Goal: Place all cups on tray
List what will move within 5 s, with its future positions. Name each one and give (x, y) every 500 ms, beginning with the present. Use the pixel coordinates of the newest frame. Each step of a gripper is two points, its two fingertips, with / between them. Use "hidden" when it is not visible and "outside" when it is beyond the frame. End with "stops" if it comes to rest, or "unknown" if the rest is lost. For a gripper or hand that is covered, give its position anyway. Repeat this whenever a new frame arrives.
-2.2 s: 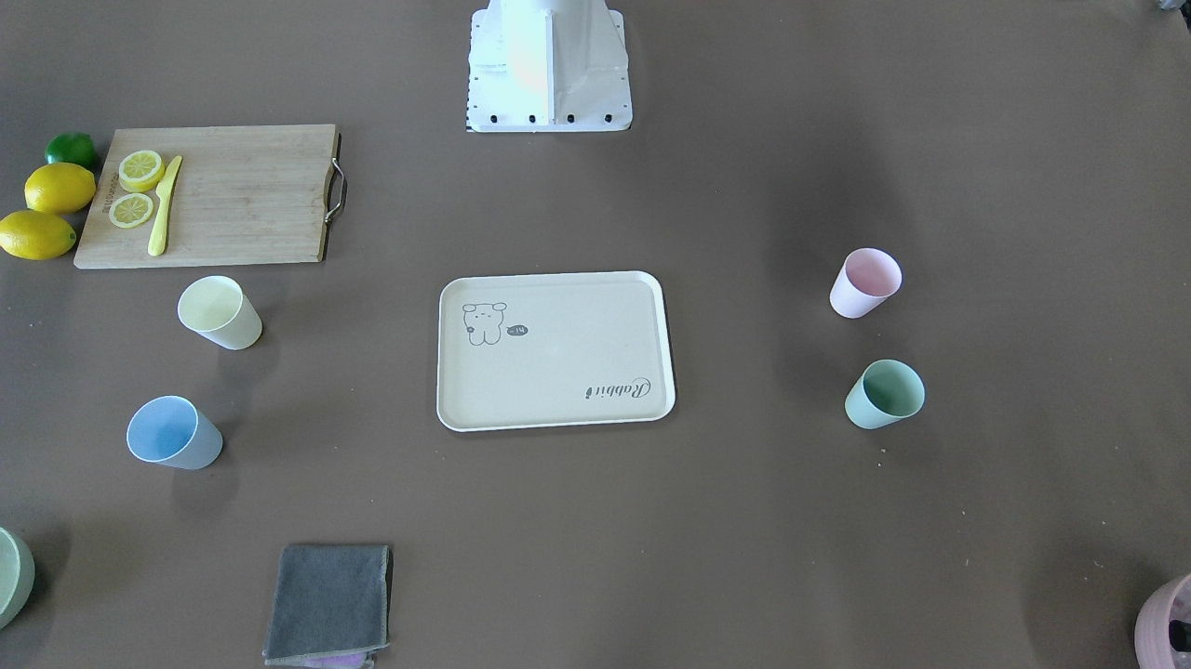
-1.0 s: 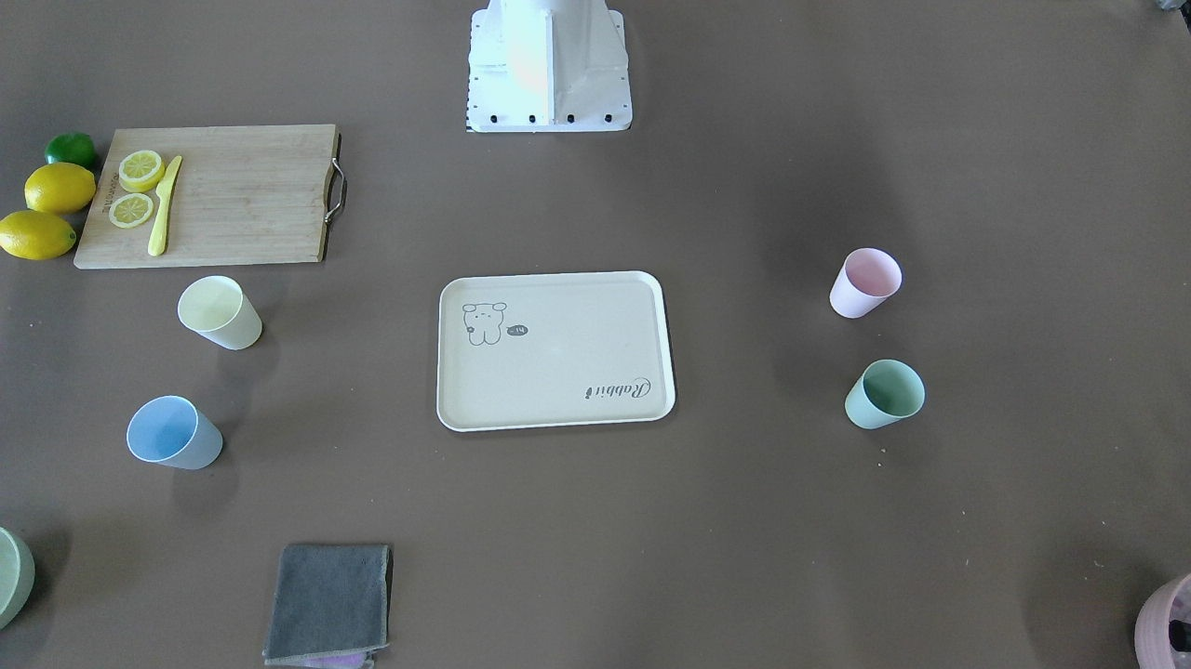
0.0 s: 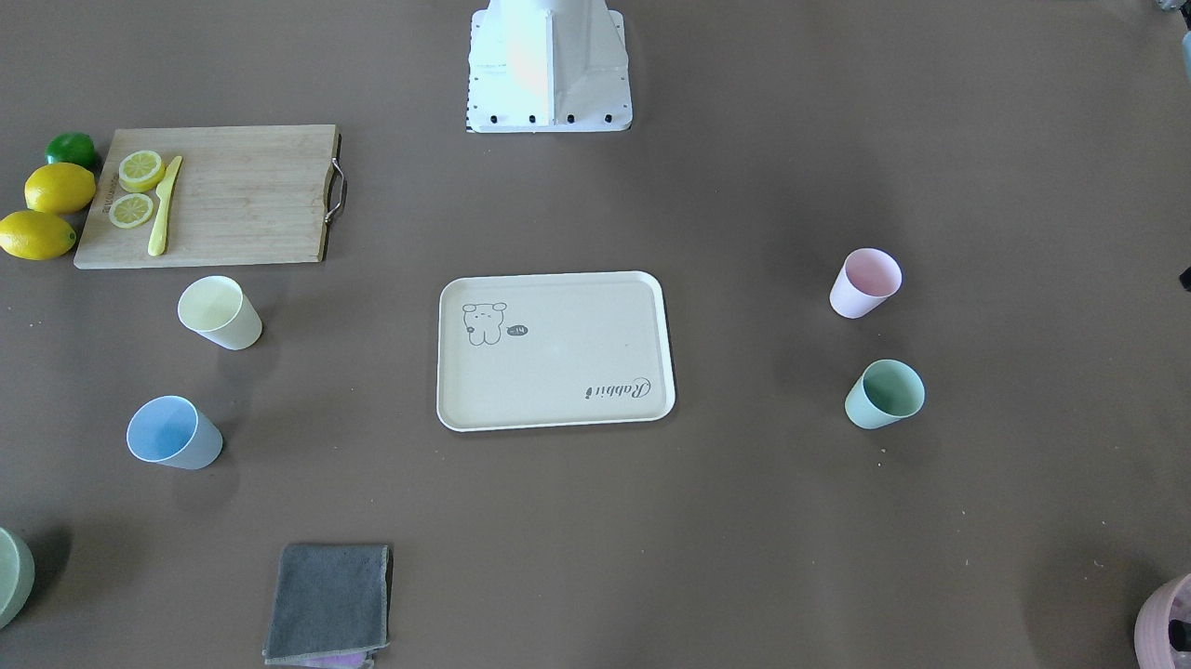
green cup: (884, 394) (884, 394) (884, 394) (876, 394) (860, 395) (804, 390) (722, 381) (651, 374) stops
robot's left gripper: outside (1080, 384)/(1000, 357) (985, 414)/(919, 393) (927, 407)/(891, 396) (898, 402)/(896, 401) (819, 408)/(817, 407) (705, 388)/(703, 388) (678, 379)/(676, 378) (722, 381)/(678, 370) (852, 364)/(771, 340) (903, 368)/(819, 342)
robot's right gripper: outside (50, 358)/outside (101, 367)/(9, 378) (110, 367)/(19, 378) (107, 367)/(16, 378) (103, 372)/(12, 381) (99, 378)/(10, 386) (98, 383)/(10, 390) (107, 405)/(21, 412) (136, 421)/(61, 426) (166, 416)/(113, 420)

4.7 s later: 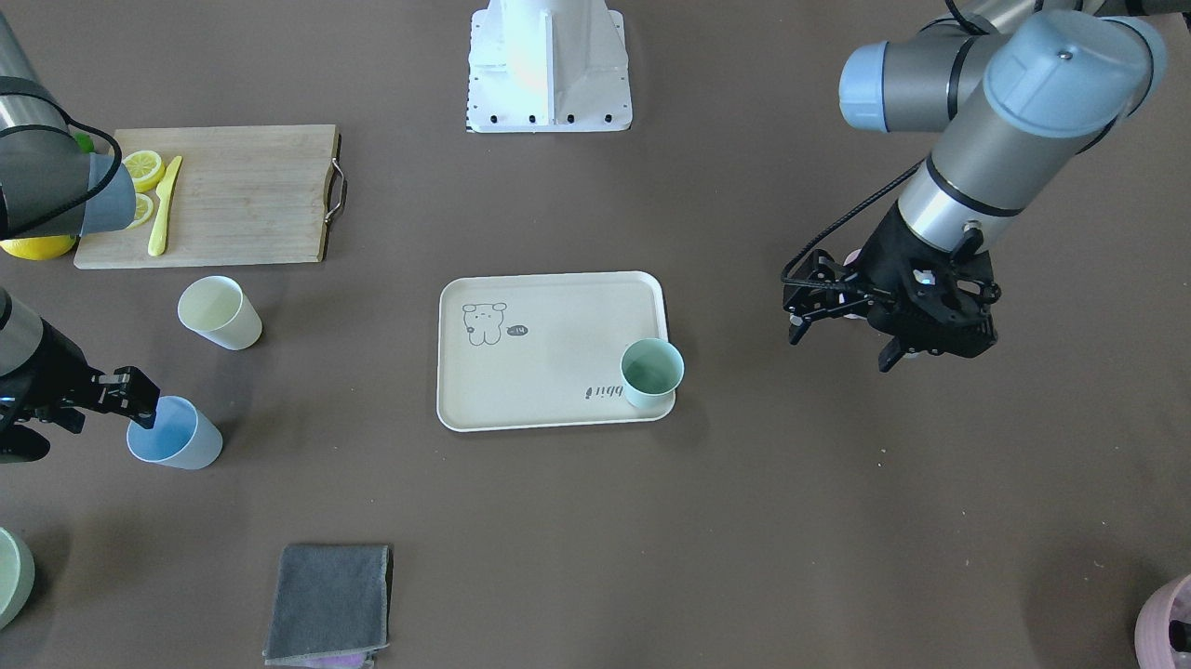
blue cup: (173, 433) (182, 418) (237, 418) (318, 411) (436, 383) (450, 383) (465, 383) stops
pink cup: (865, 282) (865, 282) (865, 282) (865, 282) (865, 282) (865, 282) (865, 282) (865, 282) (840, 282) (796, 282) (744, 285)
robot's left gripper: (876, 365)/(794, 340) (911, 370)/(827, 343) (981, 371)/(895, 344) (1060, 341)/(978, 317) (1066, 324)/(989, 303) (1059, 322)/(983, 301) (1004, 302)/(938, 285) (939, 288)/(883, 275) (889, 284)/(871, 280) (837, 282)/(836, 282) (746, 284)/(744, 284)
robot's right gripper: (150, 420)/(80, 425) (159, 416)/(139, 418) (192, 425)/(188, 425) (292, 412)/(289, 411) (422, 376)/(419, 376) (451, 376)/(437, 375) (457, 373)/(387, 370) (340, 344)/(253, 347) (228, 339)/(136, 348) (146, 328)/(56, 335) (117, 319)/(32, 326)

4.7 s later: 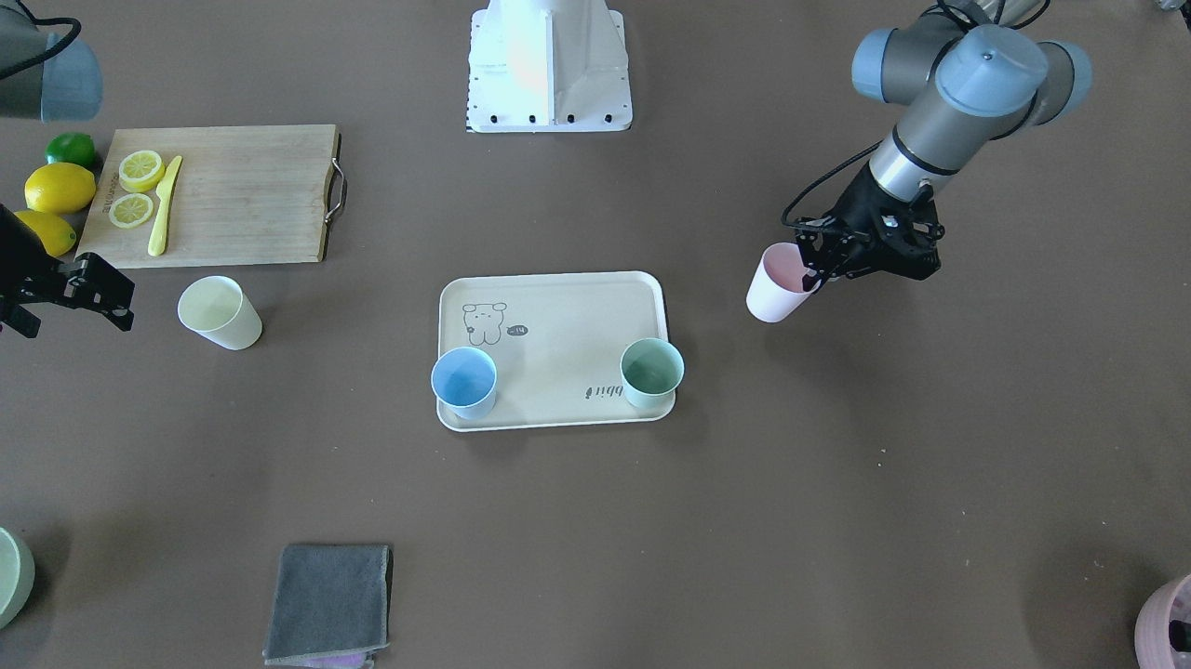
pink cup: (782, 282) (725, 286) (669, 289) (627, 292) stops
cream cup: (220, 312) (220, 312) (220, 312) (223, 312) (238, 312) (253, 312) (279, 311) (343, 304) (406, 297) (456, 292) (458, 291)
robot's left gripper: (809, 288)/(807, 288) (713, 278)/(711, 278) (651, 286)/(649, 286) (679, 279)/(632, 271) (752, 277)/(676, 261) (765, 275)/(689, 258) (804, 280)/(726, 262) (892, 306)/(812, 290) (992, 332)/(907, 315) (1029, 333)/(943, 317) outside/(1127, 284)
robot's right gripper: (129, 324)/(42, 331) (116, 318)/(31, 325) (130, 316)/(47, 320) (162, 306)/(84, 306) (205, 297)/(133, 296) (203, 298)/(182, 298) (257, 307)/(254, 306) (374, 285)/(371, 285) (436, 270)/(433, 269) (449, 281)/(412, 277) (366, 309)/(290, 306)

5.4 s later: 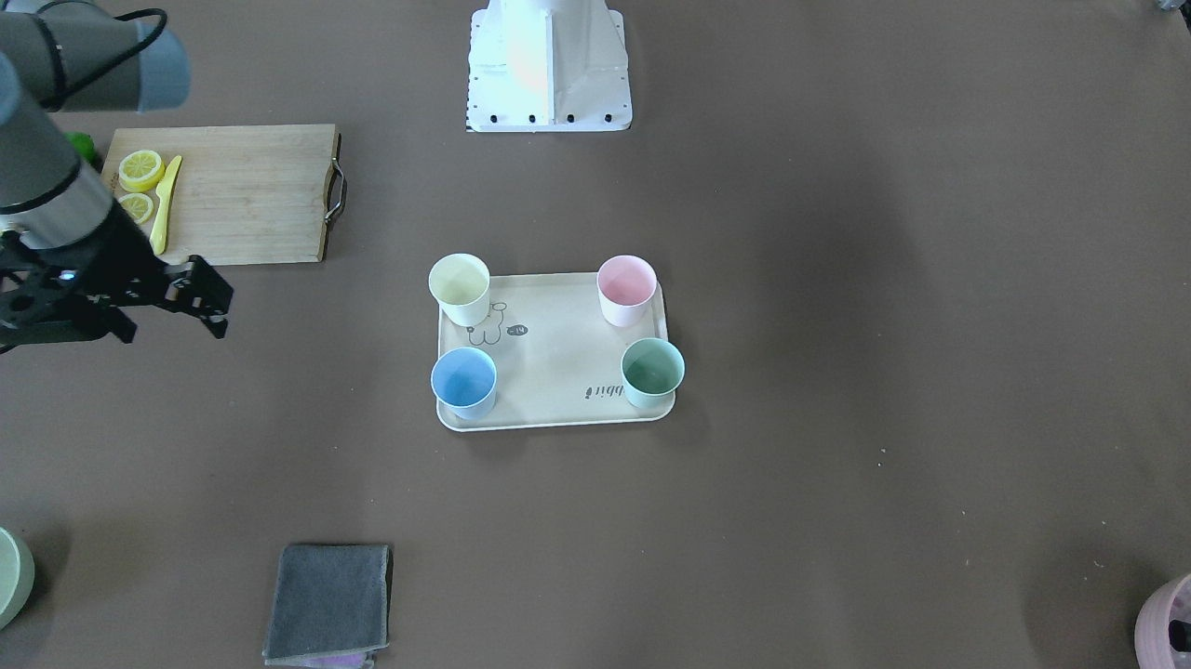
robot's right gripper: (219, 332)/(134, 337) outside outside outside outside outside outside outside outside stops

